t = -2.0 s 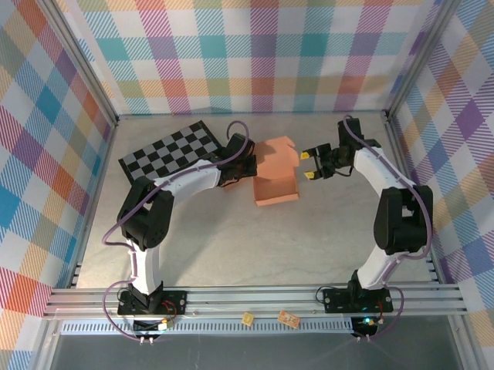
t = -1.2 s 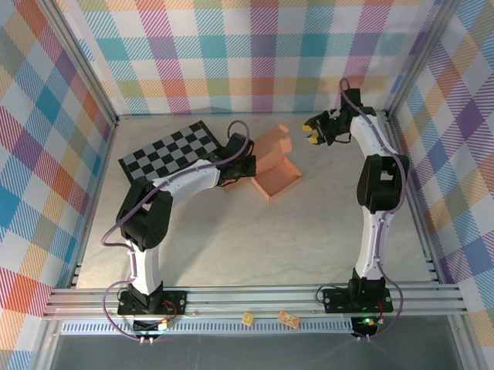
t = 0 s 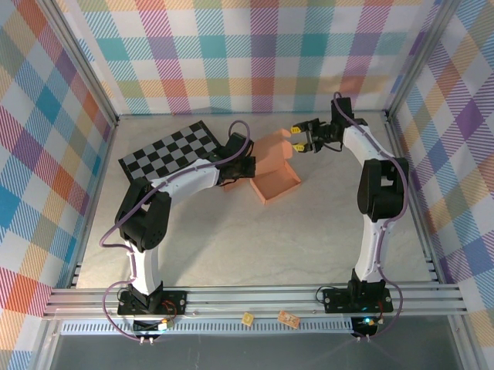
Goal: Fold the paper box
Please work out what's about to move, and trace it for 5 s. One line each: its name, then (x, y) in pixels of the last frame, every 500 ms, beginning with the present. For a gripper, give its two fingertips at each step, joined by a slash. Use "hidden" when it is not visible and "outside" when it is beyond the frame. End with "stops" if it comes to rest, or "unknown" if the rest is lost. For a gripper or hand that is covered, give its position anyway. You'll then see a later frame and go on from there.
salmon-pink paper box: (273, 167) (273, 168) (274, 170) (275, 171) (276, 174) (276, 178) (277, 181) (276, 181) (275, 181) (275, 182) (274, 187)
robot's left gripper: (248, 168)/(248, 168) (248, 169)/(249, 169) (250, 167)/(251, 167) (250, 166)/(250, 166) (253, 175)/(253, 176) (255, 184)/(255, 184) (250, 180)/(257, 189) (243, 158)/(256, 162) (244, 182)/(258, 187) (244, 180)/(257, 185) (247, 177)/(259, 180)
robot's right gripper: (290, 133)/(293, 145) (287, 137)/(289, 149) (285, 143)/(287, 156) (285, 145)/(288, 160) (290, 153)/(294, 167) (300, 147)/(309, 160) (287, 146)/(297, 157) (281, 146)/(290, 156) (280, 145)/(288, 156) (277, 149)/(284, 159) (278, 161)/(286, 171)

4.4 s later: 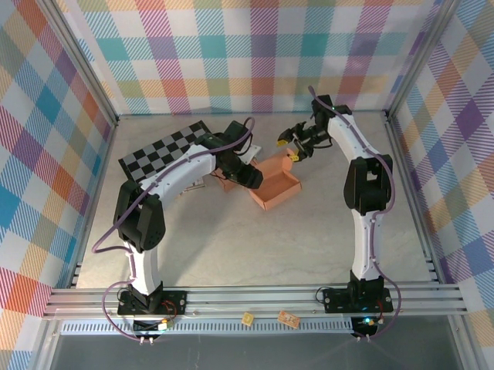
salmon-pink paper box: (275, 181) (275, 186) (274, 191) (274, 193) (273, 193) (273, 193) (272, 194) (272, 197) stops
robot's left gripper: (245, 180)/(257, 185) (245, 178)/(258, 181) (243, 172)/(259, 173) (242, 174)/(256, 177) (253, 177)/(262, 180) (256, 178)/(261, 179) (252, 193)/(255, 194) (255, 196)/(258, 196) (254, 200)/(257, 200) (247, 202)/(257, 203) (239, 168)/(251, 166)
robot's right gripper: (277, 147)/(285, 157) (278, 159)/(285, 169) (285, 167)/(294, 178) (291, 177)/(300, 187) (290, 177)/(298, 187) (290, 177)/(297, 187) (288, 182)/(294, 190) (289, 192)/(295, 199) (290, 198)/(295, 202) stops

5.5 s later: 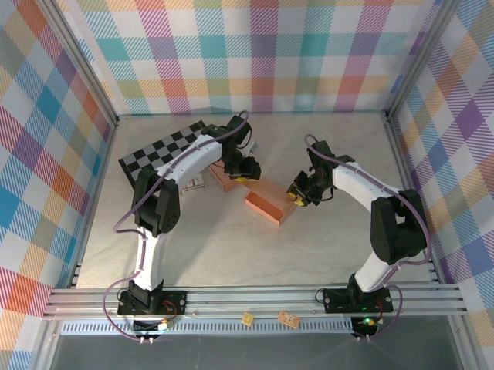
robot's left gripper: (247, 180)/(257, 180) (251, 188)/(258, 189) (246, 193)/(254, 193) (243, 184)/(254, 183) (243, 193)/(254, 191) (244, 199)/(251, 198) (244, 201)/(251, 199) (248, 200)/(254, 198) (248, 201)/(251, 200) (245, 201)/(248, 200) (244, 200)/(246, 200)
robot's right gripper: (289, 197)/(294, 201) (289, 196)/(294, 201) (290, 193)/(295, 198) (285, 194)/(297, 206) (283, 202)/(294, 212) (286, 206)/(293, 212) (288, 203)/(299, 212) (286, 201)/(296, 211) (286, 206)/(296, 216) (282, 201)/(290, 212) (281, 200)/(290, 210)

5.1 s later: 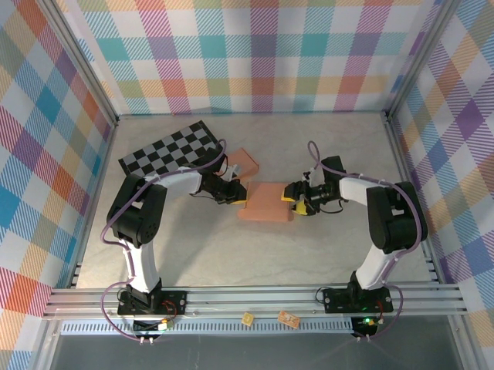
salmon-pink paper box: (267, 202) (266, 200) (264, 200) (268, 206) (272, 213) (273, 214) (275, 215) (275, 213) stops
robot's left gripper: (244, 200)/(246, 200) (242, 201)/(244, 200) (241, 200)/(244, 200) (233, 169)/(243, 169) (253, 183)/(263, 198) (252, 211)/(253, 237) (257, 207)/(260, 228) (255, 206)/(260, 223) (253, 206)/(259, 222) (253, 205)/(259, 220) (253, 203)/(260, 218)
robot's right gripper: (282, 199)/(292, 208) (281, 197)/(291, 206) (271, 197)/(278, 206) (271, 195)/(276, 204) (281, 207)/(285, 218) (280, 211)/(284, 223) (280, 212)/(285, 224) (280, 208)/(286, 223) (280, 206)/(287, 222) (281, 206)/(289, 223) (281, 207)/(291, 223)

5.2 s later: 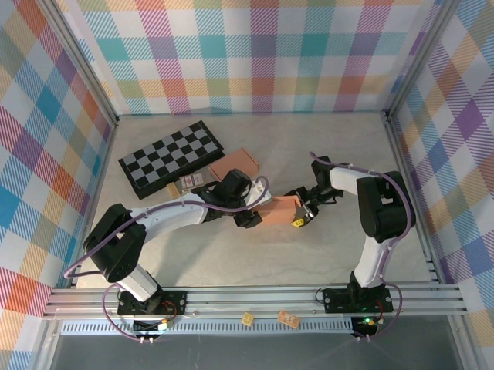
robot's right gripper: (282, 207)/(292, 223) (282, 207)/(292, 223) (285, 207)/(297, 223) (286, 205)/(302, 222) (289, 196)/(306, 213) (293, 192)/(311, 210) (312, 182)/(330, 194) (309, 190)/(324, 193) (300, 186)/(311, 185) (295, 187)/(302, 184) (300, 188)/(302, 188)

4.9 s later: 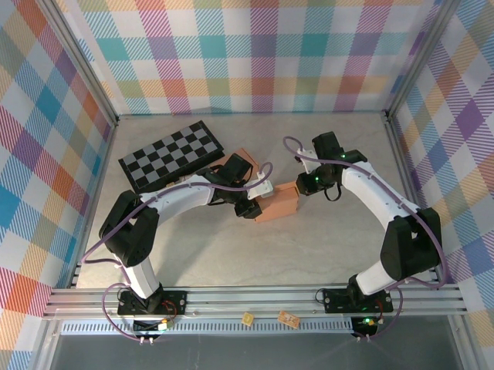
robot's left gripper: (256, 202)/(259, 211) (256, 202)/(259, 211) (256, 202)/(259, 211) (256, 200)/(260, 210) (253, 192)/(261, 203) (250, 186)/(260, 197) (231, 162)/(244, 166) (246, 190)/(258, 197) (246, 196)/(257, 204) (253, 195)/(256, 198) (255, 195)/(258, 196)
robot's right gripper: (300, 188)/(302, 187) (299, 189)/(299, 189) (298, 192)/(299, 192) (299, 197)/(299, 197) (301, 196)/(301, 196) (303, 198)/(303, 198) stops

